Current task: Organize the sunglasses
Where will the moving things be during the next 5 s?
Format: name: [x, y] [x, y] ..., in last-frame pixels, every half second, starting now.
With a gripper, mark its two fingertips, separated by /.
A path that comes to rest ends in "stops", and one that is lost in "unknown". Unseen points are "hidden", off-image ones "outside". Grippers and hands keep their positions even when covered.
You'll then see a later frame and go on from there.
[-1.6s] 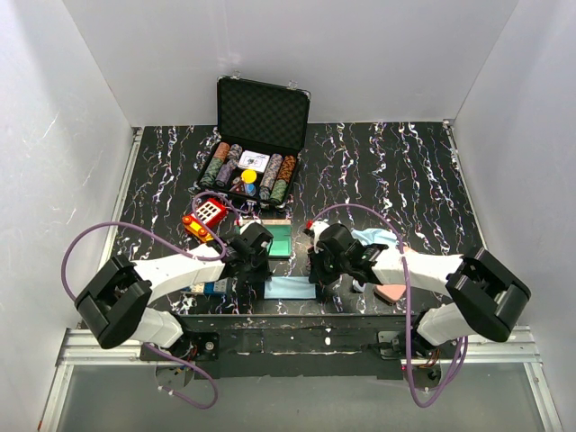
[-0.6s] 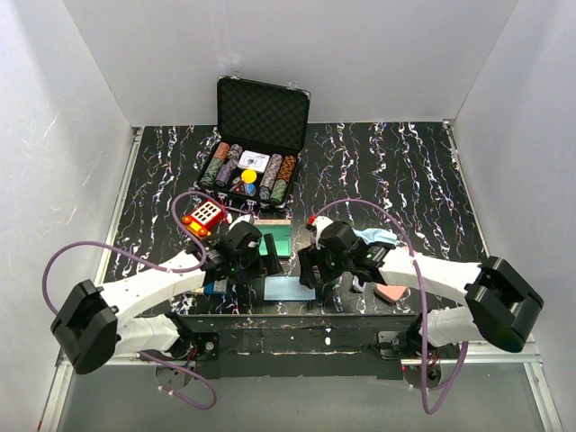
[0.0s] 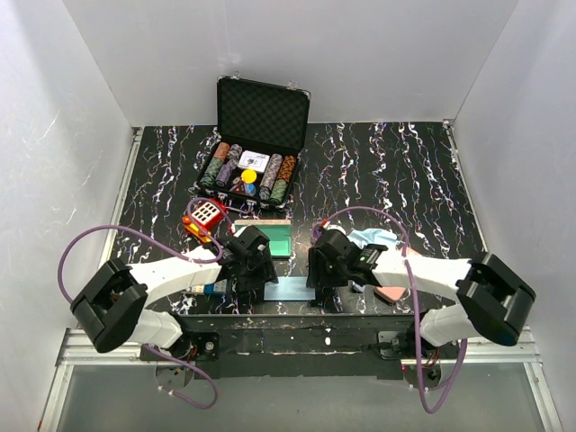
folded light blue cloth: [290, 288] [289, 288] [288, 289] [285, 282] [272, 257] [266, 243] stops
robot's left gripper: [259, 287]/[276, 281] [267, 287]/[273, 285] [271, 287]/[272, 287] [267, 277]/[268, 277] [258, 254]/[260, 254] [247, 243]/[248, 242] [247, 241]/[248, 241] [244, 240]/[245, 240] [242, 242]/[244, 242] [241, 243]/[247, 242] [236, 242]/[254, 237]
robot's right gripper: [307, 284]/[323, 283] [304, 287]/[312, 287] [306, 287]/[306, 287] [301, 279]/[301, 279] [284, 249]/[284, 249] [284, 238]/[284, 238] [278, 242]/[278, 242] [277, 240]/[277, 240] [278, 242]/[278, 242] [276, 243]/[282, 242] [272, 242]/[284, 239]

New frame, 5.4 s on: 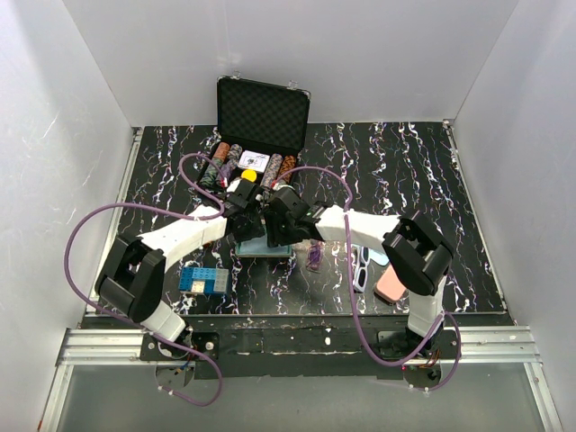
folded light blue cloth: [265, 244] [265, 244] [265, 244] [265, 244] [265, 244] [265, 244] [265, 244] [265, 244] [265, 244] [271, 247] [291, 255]
grey glasses case with green lining: [264, 239] [264, 239] [264, 239] [264, 239] [264, 239] [264, 239] [264, 239] [264, 239] [264, 239] [271, 242] [293, 251]
purple sunglasses: [315, 247] [315, 247] [315, 247] [315, 247] [315, 247] [315, 246] [315, 245] [318, 242] [327, 238] [339, 236] [347, 238]
robot's left gripper: [250, 237]/[258, 235] [252, 243]/[256, 242] [247, 248]/[252, 247] [240, 241]/[269, 230] [227, 253]/[256, 241] [217, 268]/[246, 253] [216, 276]/[245, 260] [217, 265]/[245, 249] [218, 251]/[237, 240] [234, 248]/[239, 246] [255, 250]/[256, 250]
robot's right gripper: [269, 244]/[282, 242] [271, 247]/[285, 244] [268, 251]/[281, 248] [275, 245]/[289, 241] [313, 245]/[337, 247] [316, 245]/[332, 248] [314, 240]/[325, 243] [316, 239]/[317, 239] [321, 233]/[321, 233] [341, 232]/[341, 232] [350, 236]/[350, 236]

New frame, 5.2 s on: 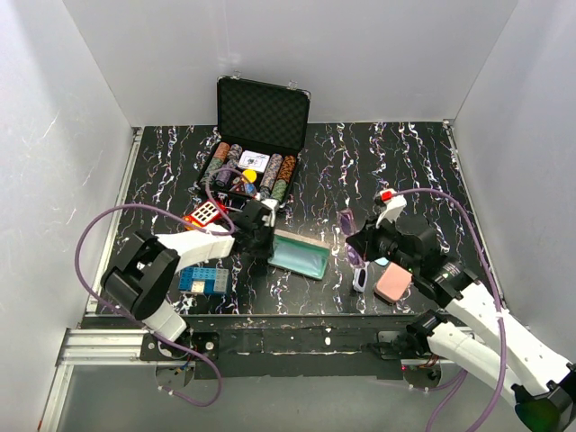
folded light blue cloth: [298, 257] [309, 268] stops
grey glasses case with green lining: [300, 254] [311, 264] stops
purple sunglasses: [350, 239] [341, 263] [330, 267] [317, 268] [317, 268] [317, 269] [317, 269] [313, 269] stops
robot's left gripper: [270, 254]/[272, 254] [281, 255]/[293, 260] [234, 236]/[266, 231] [207, 266]/[239, 252] [209, 269]/[241, 255] stops
robot's right gripper: [348, 238]/[348, 238] [336, 261]/[336, 261] [325, 267]/[325, 267] [309, 264]/[309, 264] [312, 274]/[312, 274] [321, 277]/[321, 277] [317, 271]/[317, 271] [313, 268]/[313, 268] [304, 268]/[304, 268] stops

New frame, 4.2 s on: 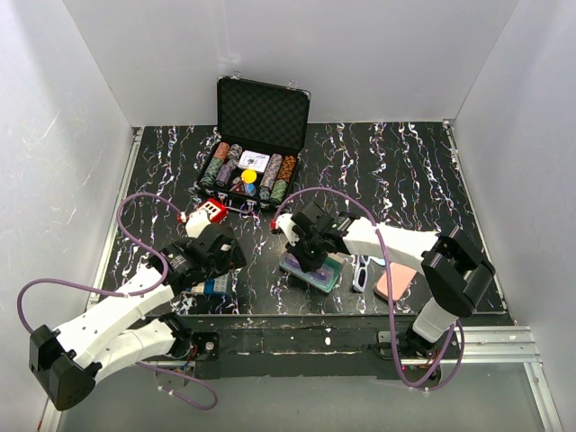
robot's left gripper: [209, 270]/[241, 258] [210, 271]/[242, 258] [211, 271]/[242, 258] [220, 270]/[251, 257] [248, 279]/[268, 271] [271, 281]/[277, 278] [281, 275]/[286, 273] [287, 275]/[290, 273] [259, 272]/[287, 261] [208, 267]/[237, 251] [202, 275]/[233, 259]
robot's right gripper: [303, 269]/[303, 269] [305, 272]/[305, 272] [304, 273]/[307, 268] [303, 270]/[311, 259] [309, 248]/[322, 237] [315, 252]/[322, 248] [315, 254]/[317, 253] [304, 276]/[305, 275] [300, 271]/[315, 256] [299, 278]/[314, 258] [302, 271]/[316, 255]

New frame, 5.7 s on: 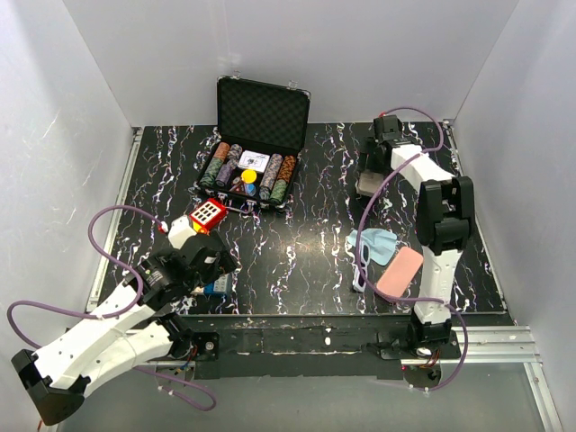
pink glasses case: [399, 274] [399, 274] [399, 274] [399, 274] [399, 274] [399, 273] [397, 268] [363, 251] [312, 237] [305, 244] [302, 247]
robot's left gripper: [203, 275]/[234, 259] [205, 274]/[235, 257] [205, 275]/[234, 259] [209, 275]/[237, 260] [209, 276]/[238, 261] [213, 275]/[241, 260] [216, 275]/[244, 261] [282, 266]/[302, 260] [305, 254]/[311, 256] [307, 255]/[311, 256] [301, 258]/[303, 260]
robot's right gripper: [362, 171]/[382, 174] [377, 169]/[402, 177] [383, 239]/[406, 257] [388, 249]/[411, 267] [390, 248]/[413, 265] [390, 261]/[415, 278] [394, 260]/[413, 274] [338, 242]/[354, 247] [307, 232]/[313, 231] [302, 240]/[305, 239] [303, 245]/[303, 243]

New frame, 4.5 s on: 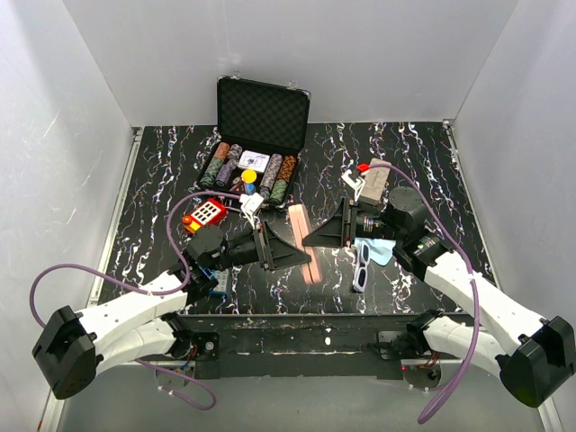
pink glasses case: [305, 244] [302, 247] [298, 249] [295, 252] [289, 254] [280, 253] [273, 260] [278, 257] [287, 249] [283, 240] [283, 239]
robot's left gripper: [307, 255]/[311, 256] [300, 258]/[302, 261] [295, 260]/[297, 261] [285, 259]/[289, 259] [284, 267]/[285, 267] [263, 273]/[265, 272] [259, 276]/[262, 274] [262, 276]/[266, 273] [244, 288]/[268, 271] [227, 298]/[252, 280] [227, 297]/[252, 280]
robot's right gripper: [302, 240]/[305, 239] [303, 245]/[303, 243] [304, 245]/[303, 244] [303, 243]/[301, 244] [307, 253]/[303, 253] [306, 238]/[320, 235] [296, 259]/[315, 251] [292, 254]/[293, 253] [298, 240]/[299, 240] [291, 226]/[292, 218] [287, 218]/[296, 193]

